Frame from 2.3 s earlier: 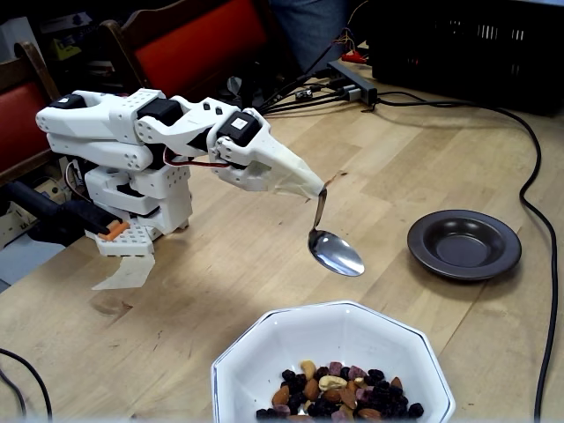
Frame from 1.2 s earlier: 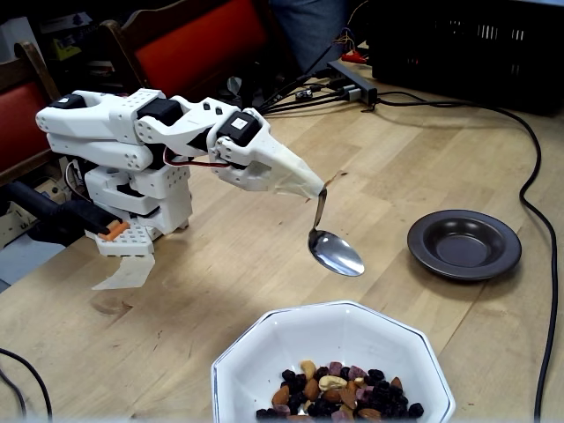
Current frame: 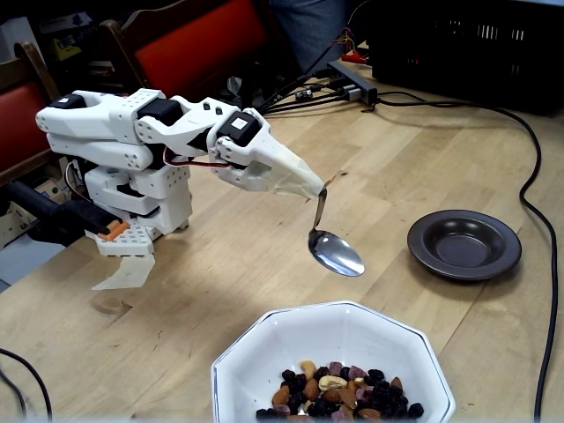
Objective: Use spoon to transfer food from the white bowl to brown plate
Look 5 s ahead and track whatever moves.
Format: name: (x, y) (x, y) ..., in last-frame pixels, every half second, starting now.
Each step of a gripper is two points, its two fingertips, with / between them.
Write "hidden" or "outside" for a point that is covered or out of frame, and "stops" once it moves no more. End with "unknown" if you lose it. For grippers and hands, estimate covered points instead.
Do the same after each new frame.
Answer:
metal spoon: (332, 242) (332, 242) (332, 242) (332, 242) (332, 242) (333, 242) (340, 202) (364, 179) (381, 159) (368, 206) (353, 251)
white taped gripper: (323, 185)/(316, 196) (323, 185)/(316, 196) (323, 185)/(316, 196) (323, 185)/(316, 196) (323, 185)/(316, 196) (324, 185)/(317, 195) (326, 141)/(320, 152) (352, 111)/(346, 124) (365, 83)/(359, 96) (354, 136)/(348, 148) (350, 178)/(342, 189)

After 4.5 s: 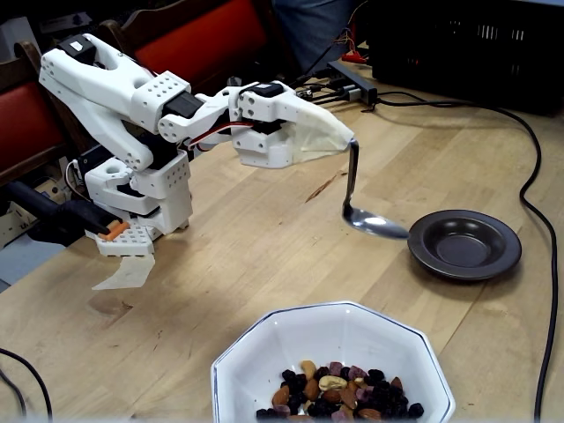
metal spoon: (368, 206) (353, 251) (346, 285) (316, 314) (262, 349) (251, 368) (242, 358) (234, 368) (246, 371) (267, 375) (265, 372)
white taped gripper: (354, 136)/(348, 148) (350, 178)/(342, 189) (352, 206)/(343, 217) (334, 228)/(323, 239) (289, 264)/(277, 273) (279, 293)/(267, 300) (274, 279)/(262, 287) (267, 292)/(255, 299) (277, 299)/(265, 306) (300, 301)/(288, 308) (302, 299)/(290, 306)

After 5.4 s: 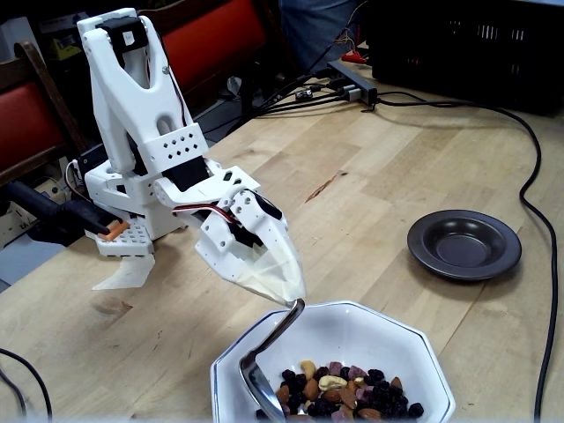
metal spoon: (264, 369) (294, 379) (285, 382) (276, 385) (266, 386) (263, 385) (271, 385) (293, 385) (326, 375) (355, 374) (365, 373)
portion of nuts and dried fruit: (319, 403) (319, 403) (319, 403) (319, 403) (319, 403) (319, 403) (322, 402) (328, 399) (347, 391) (370, 387) (377, 386)
brown almond: (281, 397) (281, 397) (281, 396) (281, 395) (281, 395) (281, 395) (284, 389) (292, 375) (333, 366) (357, 364) (366, 362)
white taped gripper: (304, 297)/(292, 305) (330, 311)/(318, 318) (322, 315)/(310, 322) (314, 319)/(302, 325) (308, 324)/(295, 330) (307, 324)/(294, 330) (314, 324)/(302, 330) (331, 322)/(320, 329) (351, 305)/(340, 313) (369, 304)/(359, 315) (374, 305)/(363, 316)

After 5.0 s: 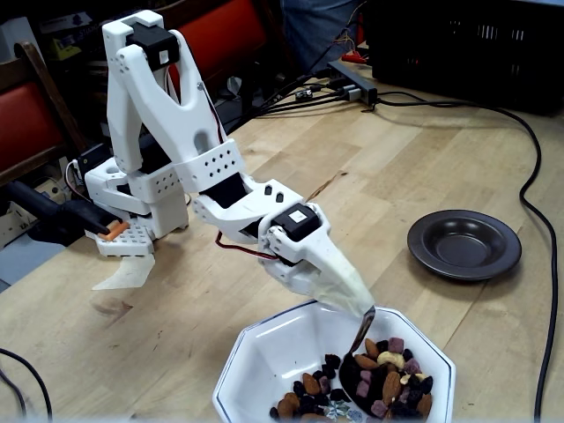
metal spoon: (365, 373) (387, 341) (389, 339) (392, 323) (402, 288) (407, 273) (435, 241) (456, 202) (455, 189) (451, 181) (445, 176)
portion of nuts and dried fruit: (377, 386) (395, 357) (397, 355) (400, 339) (411, 303) (416, 287) (445, 254) (466, 215) (464, 200) (458, 192) (452, 188)
brown almond: (366, 362) (389, 330) (389, 329) (393, 313) (401, 278) (405, 263) (429, 234) (447, 197) (445, 185) (440, 178) (434, 175)
white taped gripper: (374, 305)/(363, 316) (378, 263)/(368, 276) (379, 262)/(369, 275) (380, 244)/(370, 258) (387, 209)/(378, 223) (393, 195)/(385, 208) (420, 170)/(413, 182) (438, 138)/(432, 150) (438, 128)/(433, 140) (435, 124)/(430, 135) (431, 122)/(427, 134)

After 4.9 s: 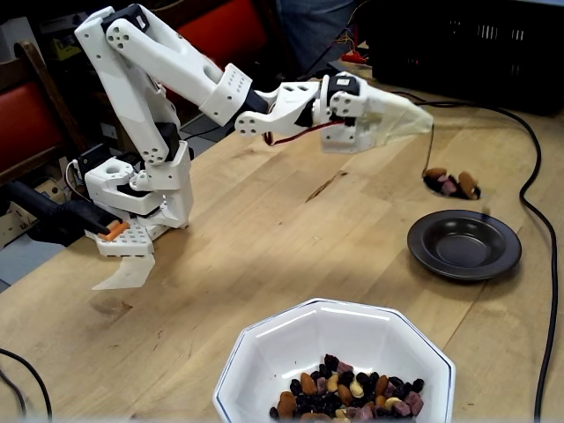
metal spoon: (447, 174) (438, 184) (438, 187) (437, 190) (437, 192) (440, 192) (441, 191) (441, 181) (442, 171) (422, 202) (401, 224)
portion of nuts and dried fruit: (453, 185) (447, 197) (449, 200) (451, 212) (458, 228) (464, 249) stops
brown almond: (435, 173) (427, 183) (427, 187) (420, 201) (412, 219) (385, 223) (385, 223) (385, 223) (385, 223) hidden hidden
white taped gripper: (433, 120)/(428, 131) (426, 132)/(422, 143) (426, 132)/(422, 143) (425, 135)/(420, 145) (425, 135)/(420, 145) (426, 134)/(420, 144) (426, 134)/(420, 144) (425, 123)/(421, 134) (425, 113)/(421, 123) (409, 138)/(403, 149) (391, 155)/(384, 168)

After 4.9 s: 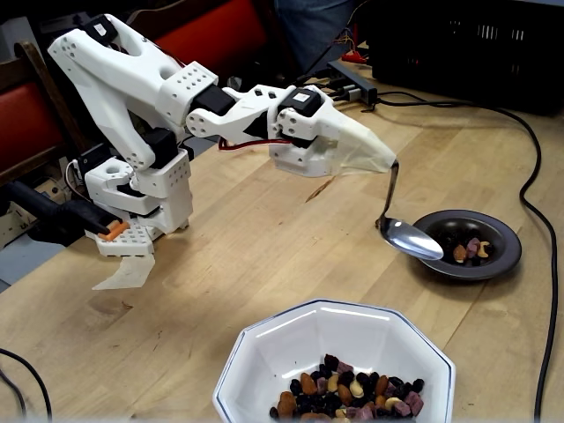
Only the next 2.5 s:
metal spoon: (405, 226) (383, 213) (361, 200) (343, 192) (342, 206) (341, 219)
white taped gripper: (396, 158)/(389, 170) (370, 146)/(363, 159) (345, 135)/(338, 147) (325, 129)/(318, 141) (327, 142)/(320, 154) (329, 155)/(322, 167)

